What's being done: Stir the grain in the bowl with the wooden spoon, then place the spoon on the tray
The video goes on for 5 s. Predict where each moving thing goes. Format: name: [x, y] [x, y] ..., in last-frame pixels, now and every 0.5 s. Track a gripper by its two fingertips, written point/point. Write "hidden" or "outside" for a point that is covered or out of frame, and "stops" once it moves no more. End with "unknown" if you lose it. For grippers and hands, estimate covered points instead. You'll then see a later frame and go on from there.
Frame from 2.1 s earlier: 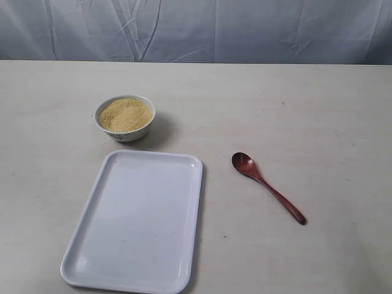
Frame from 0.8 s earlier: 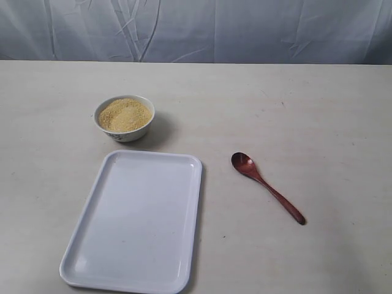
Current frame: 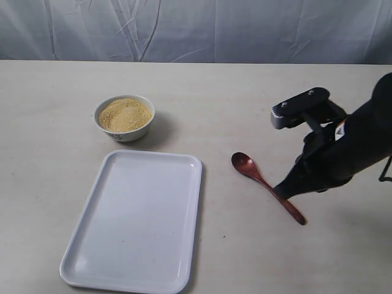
dark red wooden spoon: [266, 186] [266, 186] [266, 187] [262, 156] [211, 112] [167, 102] [148, 110] [145, 116] stops
robot's right gripper: [296, 184]/[296, 184] [266, 192]/[280, 182] [268, 203]/[280, 194] [273, 189]/[279, 185] [226, 110]/[232, 105] [154, 116]/[159, 111] [156, 121]/[160, 116] [145, 118]/[159, 101] [137, 109]/[161, 102] [152, 110]/[178, 113] [126, 119]/[146, 135]

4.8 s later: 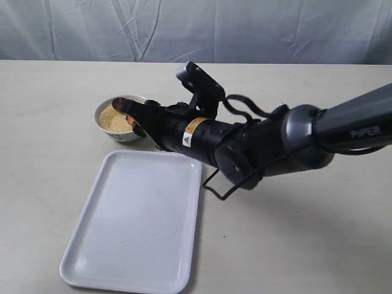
dark red wooden spoon: [145, 116] [145, 116] [146, 114] [146, 113] [148, 111] [148, 102] [144, 87] [136, 81] [131, 85] [128, 90] [125, 95]
robot's right gripper: [126, 115]/[150, 127] [146, 123]/[162, 142] [148, 109]/[159, 131] [155, 106]/[164, 127] [164, 108]/[168, 117] [166, 104]/[167, 108] [154, 79]/[158, 82] [123, 70]/[128, 69] [129, 89]/[134, 88] [134, 67]/[139, 66] [121, 84]/[126, 83]

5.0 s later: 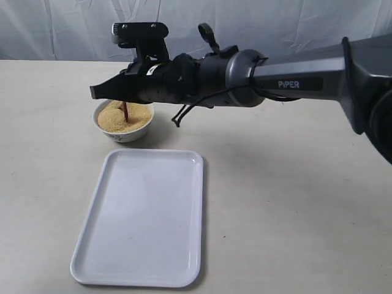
dark red wooden spoon: [125, 95] [135, 89] [131, 78] [134, 94] [130, 67] [151, 95] [159, 171] [130, 221] [140, 218] stops
robot's right gripper: [121, 84]/[126, 83] [135, 82]/[140, 81] [130, 67]/[135, 66] [131, 88]/[135, 87] [126, 55]/[131, 54] [134, 62]/[139, 61] [160, 129]/[165, 130] [133, 181]/[138, 183] [170, 162]/[195, 168] [344, 119]/[346, 118] outside

